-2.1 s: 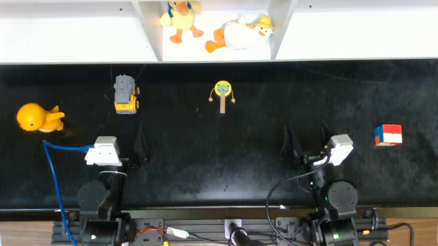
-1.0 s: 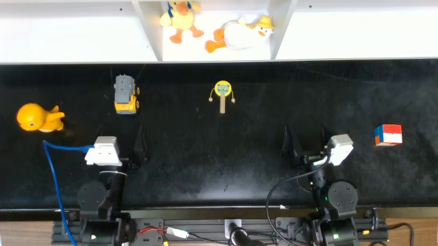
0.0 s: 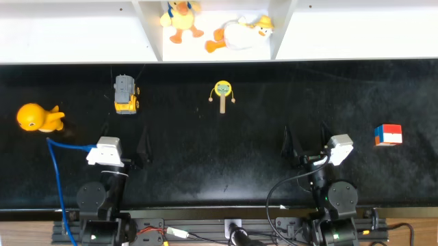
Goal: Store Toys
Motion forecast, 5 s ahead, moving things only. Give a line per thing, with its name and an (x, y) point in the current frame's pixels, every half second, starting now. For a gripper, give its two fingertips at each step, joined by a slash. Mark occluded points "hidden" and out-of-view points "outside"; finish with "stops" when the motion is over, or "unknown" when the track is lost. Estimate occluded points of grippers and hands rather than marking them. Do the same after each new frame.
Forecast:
orange-yellow rubber dinosaur toy: (40, 118) (40, 118) (40, 118) (40, 118) (40, 118) (40, 118) (40, 118) (40, 117) (35, 110) (22, 90) (31, 64)
robot's left gripper: (111, 123)/(147, 127) (56, 131)/(102, 123) outside/(10, 77) outside outside/(22, 94) (14, 122)/(48, 112) (17, 124)/(51, 115) (28, 122)/(51, 116) (30, 115)/(40, 112) (11, 86)/(18, 83) (27, 53)/(34, 52)

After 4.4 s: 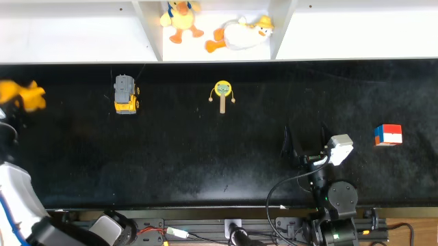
orange-yellow rubber dinosaur toy: (20, 96) (29, 69) (39, 43) (40, 32) (37, 30) stops
robot's left gripper: (12, 97)/(19, 94) (27, 58)/(34, 56) (33, 34)/(41, 33) (32, 35)/(41, 33) (30, 33)/(37, 31) (27, 35)/(43, 30) (17, 37)/(50, 25) (11, 47)/(47, 34) (56, 79)/(98, 72) (103, 111)/(139, 106) (111, 106)/(144, 100)

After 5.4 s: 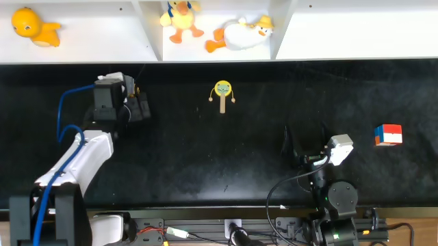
grey and yellow toy truck: (126, 94) (126, 94) (125, 92) (119, 86) (108, 72) (107, 46) (112, 35) stops
robot's left gripper: (112, 105)/(143, 98) (115, 105)/(141, 100) (119, 102)/(138, 98) (112, 102)/(132, 99) (102, 84)/(123, 80) (98, 50)/(119, 47) (102, 46)/(126, 44) (98, 56)/(130, 53) (75, 91)/(116, 88) (77, 112)/(118, 109) (71, 116)/(114, 113)

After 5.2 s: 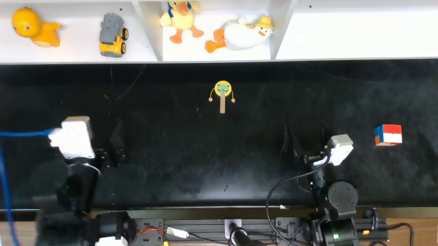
robot's left gripper: (79, 122)/(120, 121) (94, 126)/(130, 124) (99, 125)/(134, 124) stops
robot's right gripper: (286, 127)/(319, 122) (286, 127)/(319, 122) (286, 127)/(319, 122) (286, 127)/(319, 122) (286, 127)/(319, 122) (286, 127)/(319, 122) (283, 128)/(315, 121) (284, 121)/(317, 114) (246, 93)/(283, 82) (205, 103)/(239, 93) (202, 105)/(234, 99)

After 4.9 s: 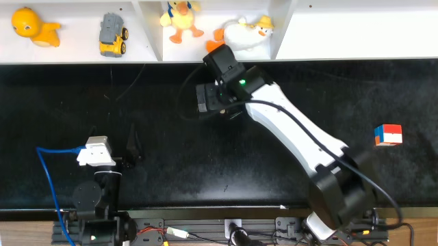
yellow rattle drum with wooden handle: (222, 95) hidden hidden hidden hidden (224, 97) (241, 102) (287, 94) hidden (309, 33) (302, 33)
robot's right gripper: (201, 102)/(233, 95) (207, 111)/(234, 109) (210, 108)/(229, 107) (213, 107)/(229, 106) (221, 108)/(227, 108) (222, 112)/(226, 112) (249, 119)/(254, 119) (290, 113)/(294, 114) (311, 66)/(316, 67) (304, 46)/(308, 45) (299, 45)/(305, 44)

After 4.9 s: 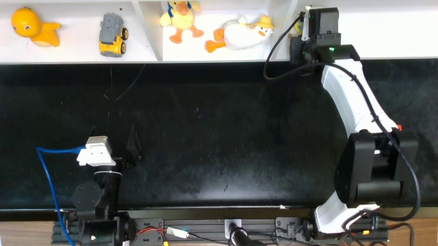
multicoloured puzzle cube: (388, 135) (388, 135) (388, 135) (388, 135) (388, 135) (388, 135) (388, 135) (387, 135) (388, 135) (387, 96) hidden
robot's right gripper: (300, 45)/(304, 45) (288, 55)/(321, 53) (334, 71)/(365, 96) (403, 97)/(413, 135) (394, 112)/(402, 145) (384, 122)/(392, 153) (383, 125)/(390, 148) (382, 128)/(388, 145) (381, 131)/(389, 146) (381, 86)/(398, 98) (381, 53)/(401, 56)

